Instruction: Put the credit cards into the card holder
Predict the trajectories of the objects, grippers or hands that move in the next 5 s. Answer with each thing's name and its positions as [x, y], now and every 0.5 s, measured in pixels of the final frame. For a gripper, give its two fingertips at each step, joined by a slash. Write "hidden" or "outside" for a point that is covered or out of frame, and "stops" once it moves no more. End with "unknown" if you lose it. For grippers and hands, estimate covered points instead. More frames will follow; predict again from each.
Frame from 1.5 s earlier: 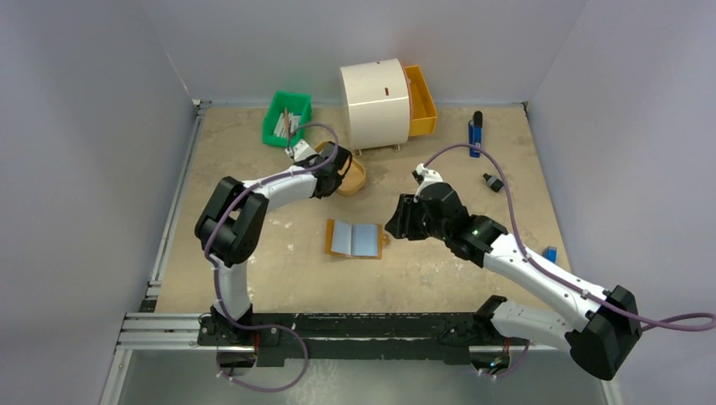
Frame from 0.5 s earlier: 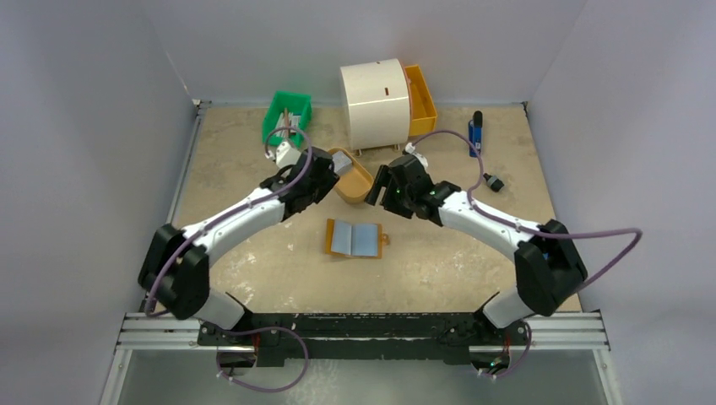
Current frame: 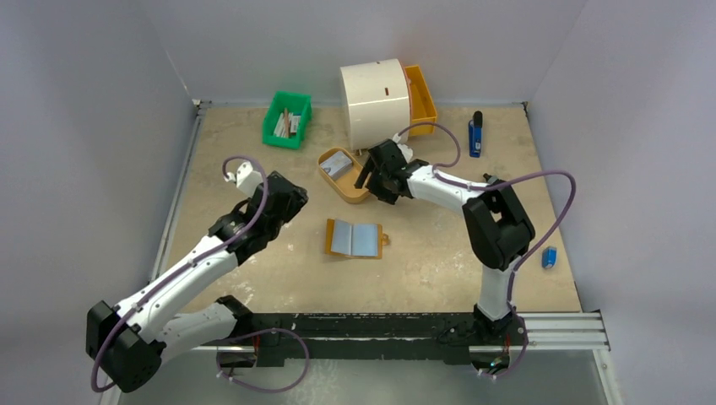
orange oval tray: [343, 176] [359, 184] [374, 193] [386, 199] [393, 200] stops
silver credit card: [336, 164] [349, 175] [362, 185] [373, 190] [378, 192] [381, 194] stops
robot's left gripper: [292, 201]/[303, 190] [284, 213]/[295, 204] [295, 214]/[306, 206] [309, 219]/[320, 214] [312, 225]/[323, 220] [307, 229]/[319, 225] [302, 235]/[315, 230] stops
robot's right gripper: [359, 186]/[379, 197] [374, 191]/[387, 196] [401, 201]/[414, 204] [428, 202]/[442, 205] [396, 177]/[414, 182] [382, 193]/[400, 201] [382, 199]/[395, 205] [383, 199]/[392, 203] [384, 198]/[399, 206] [386, 194]/[396, 201] [391, 197]/[396, 201]

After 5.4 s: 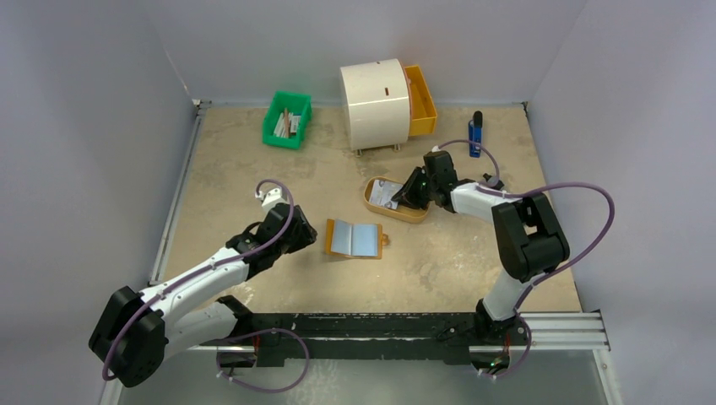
silver credit card: [386, 194] [386, 191] [386, 190] [388, 187] [385, 193] [366, 237] [358, 236] [360, 239] [360, 241] [358, 243] [354, 241]
robot's left gripper: [302, 237]/[315, 232] [302, 237]/[315, 232] [302, 238]/[315, 232] [300, 238]/[313, 233] [299, 234]/[312, 228] [311, 235]/[325, 230] [331, 232]/[339, 229] [325, 240]/[330, 238] stops
robot's right gripper: [394, 198]/[397, 200] [394, 195]/[394, 195] [392, 193]/[392, 193] [392, 186]/[392, 186] [387, 186]/[387, 186] [370, 238]/[370, 238] [363, 236]/[363, 236] [363, 239]/[363, 239] [363, 244]/[363, 244] [361, 246]/[361, 246] [357, 242]/[357, 242]

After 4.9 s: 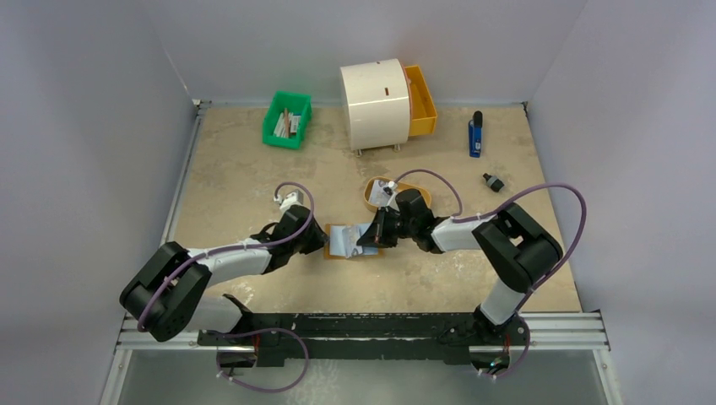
robot's left gripper: [323, 240]/[328, 238] [324, 239]/[328, 238] [324, 239]/[328, 237] [324, 239]/[328, 238] [322, 240]/[326, 238] [327, 235]/[331, 234] [321, 238]/[326, 236] [305, 231]/[318, 226] stops
robot's right gripper: [358, 243]/[358, 243] [357, 240]/[357, 240] [355, 240]/[355, 240] [350, 239]/[350, 239] [348, 240]/[355, 242] [344, 242]/[352, 243] [346, 242]/[358, 242] [361, 211]/[378, 210] [390, 189]/[405, 196] [382, 188]/[397, 195] [383, 194]/[394, 199]

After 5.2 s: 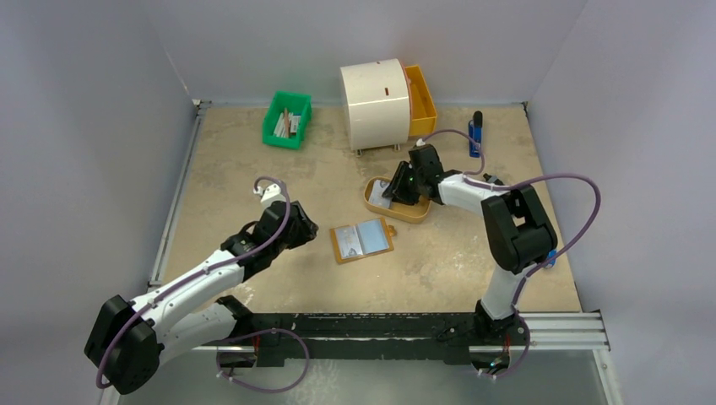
silver credit card: [381, 194] [381, 194] [382, 194] [384, 193] [386, 192] [387, 186] [385, 192] [381, 218] [391, 236] [394, 245] [391, 250]
robot's left gripper: [304, 231]/[315, 226] [305, 232]/[316, 228] [305, 233]/[316, 228] [306, 233]/[317, 229] [306, 233]/[318, 229] [306, 233]/[317, 228] [307, 232]/[318, 227] [321, 241]/[333, 237] [327, 237]/[338, 235] [334, 227]/[340, 225] [329, 220]/[343, 216]
robot's right gripper: [385, 194]/[393, 198] [384, 195]/[396, 201] [387, 197]/[393, 200] [392, 196]/[394, 197] [394, 194]/[394, 194] [392, 185]/[392, 185] [392, 181]/[392, 181] [387, 227]/[387, 227] [396, 239]/[396, 239] [398, 243]/[398, 243] [396, 251]/[396, 251]

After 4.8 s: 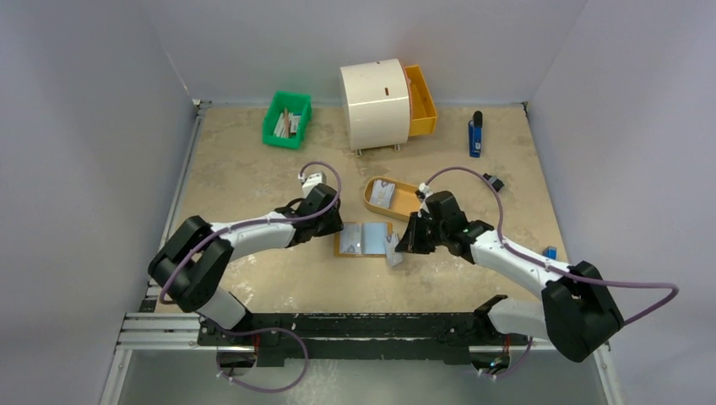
silver credit card: [393, 249] [387, 252] [386, 252] [386, 253] [387, 255] [384, 252] [387, 252] [386, 250] [382, 248] [378, 246] [370, 245]
robot's left gripper: [330, 225]/[341, 223] [343, 229]/[357, 227] [354, 235]/[366, 235] [355, 236]/[357, 236] [354, 235]/[358, 235] [355, 236]/[365, 235] [360, 235]/[361, 235] [358, 234]/[359, 234] [358, 234]/[359, 234] [352, 230]/[361, 230] [346, 221]/[357, 220]
robot's right gripper: [397, 248]/[397, 248] [392, 251]/[392, 251] [390, 250]/[390, 250] [391, 250]/[391, 250] [393, 252]/[393, 252] [388, 250]/[388, 250] [389, 251]/[389, 251] [392, 252]/[392, 252] [387, 246]/[387, 246] [383, 244]/[383, 244] [372, 240]/[372, 240]

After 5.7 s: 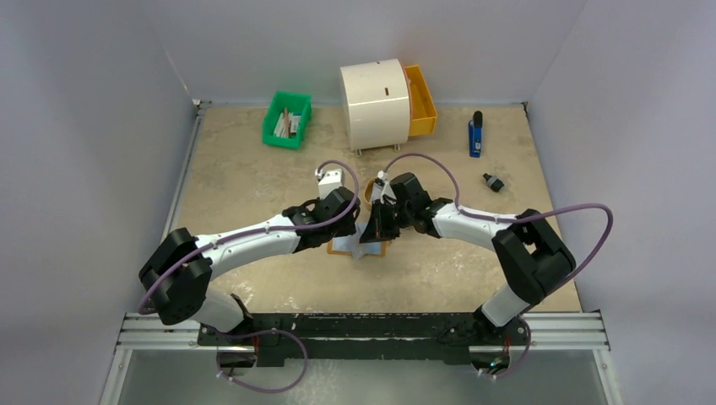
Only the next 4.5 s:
robot's left gripper: [342, 223]/[352, 222] [325, 231]/[332, 229] [313, 237]/[320, 235] [318, 239]/[324, 237] stops

